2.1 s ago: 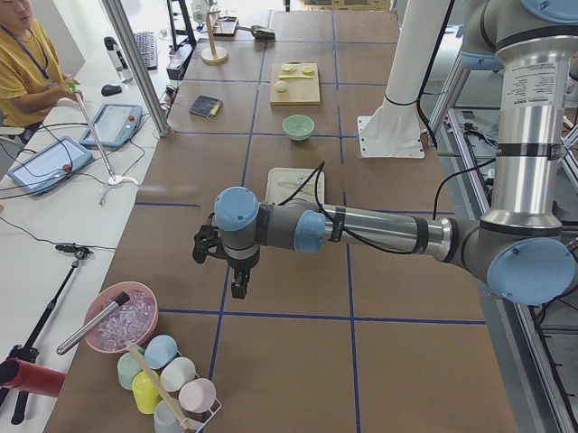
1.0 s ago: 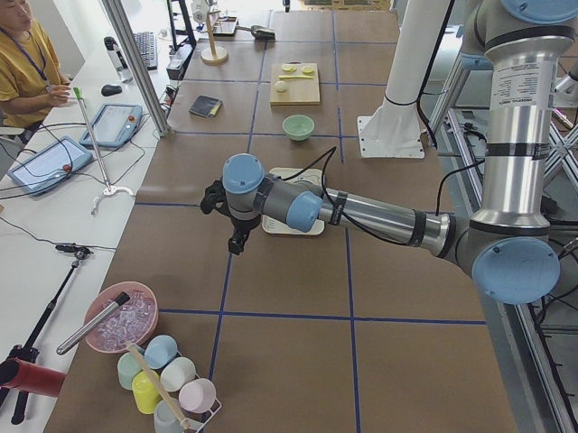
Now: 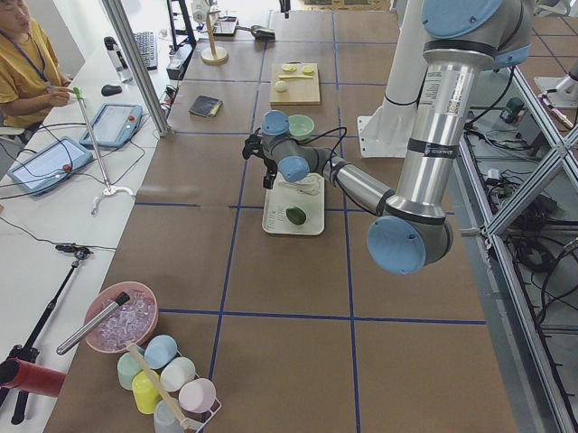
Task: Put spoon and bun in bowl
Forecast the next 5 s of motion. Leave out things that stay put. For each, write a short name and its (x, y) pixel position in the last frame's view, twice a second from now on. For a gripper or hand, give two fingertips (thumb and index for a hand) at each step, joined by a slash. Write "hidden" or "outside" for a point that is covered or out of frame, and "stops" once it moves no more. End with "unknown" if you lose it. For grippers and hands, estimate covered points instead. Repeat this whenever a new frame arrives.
white spoon: (290, 181) (290, 181) (290, 181) (289, 179) (289, 174) (289, 155) (288, 135) (288, 124) (288, 129) stops
left gripper: (267, 189)/(270, 186) (276, 187)/(279, 184) (282, 185)/(285, 181) (284, 181)/(287, 178) (286, 175)/(288, 173) (286, 156)/(288, 154) (286, 137)/(288, 134) (287, 127)/(289, 124) (289, 135)/(292, 131) stops
right gripper: (285, 18)/(288, 18) (286, 19)/(289, 19) (286, 20)/(289, 20) (286, 20)/(289, 20) (286, 21)/(289, 21) (287, 26)/(290, 27) (287, 31)/(290, 32) (287, 43)/(291, 44) (288, 67)/(291, 68) (285, 75)/(288, 74) (282, 82)/(284, 81)

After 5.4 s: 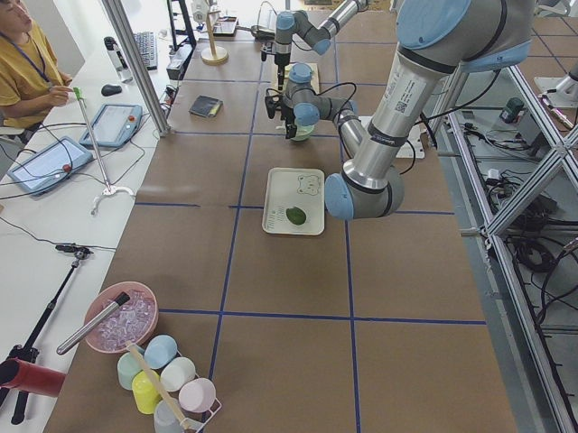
round white bun: (281, 87) hidden hidden hidden hidden hidden hidden (302, 128) stops
left gripper: (289, 138)/(294, 133) (277, 147)/(281, 143) (265, 155)/(270, 152) (262, 160)/(267, 157) (262, 161)/(266, 157) (258, 178)/(262, 174) (252, 198)/(256, 194) (247, 220)/(251, 215) (246, 263)/(250, 258) (245, 306)/(248, 301) (245, 325)/(247, 319)
right gripper: (280, 88)/(282, 86) (280, 85)/(282, 82) (282, 83)/(284, 80) (296, 101)/(298, 98) (301, 112)/(303, 109) (294, 95)/(296, 92) (284, 73)/(287, 71) (276, 51)/(278, 50) (279, 37)/(281, 37) (281, 23)/(284, 23) (284, 18)/(286, 18)
hand on the left: (69, 88)/(73, 90) (69, 88)/(73, 90) (69, 88)/(73, 90) (69, 88)/(73, 91) (42, 62)/(51, 63) (40, 58)/(49, 59) (42, 58)/(50, 60) (44, 58)/(52, 61) (59, 64)/(66, 62) (74, 69)/(79, 63) (92, 81)/(98, 74)

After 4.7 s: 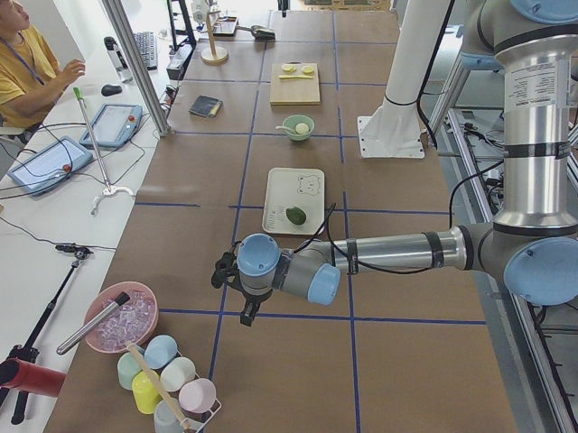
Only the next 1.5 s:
left gripper: (245, 325)/(247, 319) (245, 325)/(247, 319) (245, 318)/(248, 312) (246, 311)/(249, 306)
hand on the left: (80, 71)/(85, 64) (101, 88)/(108, 82) (105, 90)/(114, 85) (107, 90)/(117, 86)

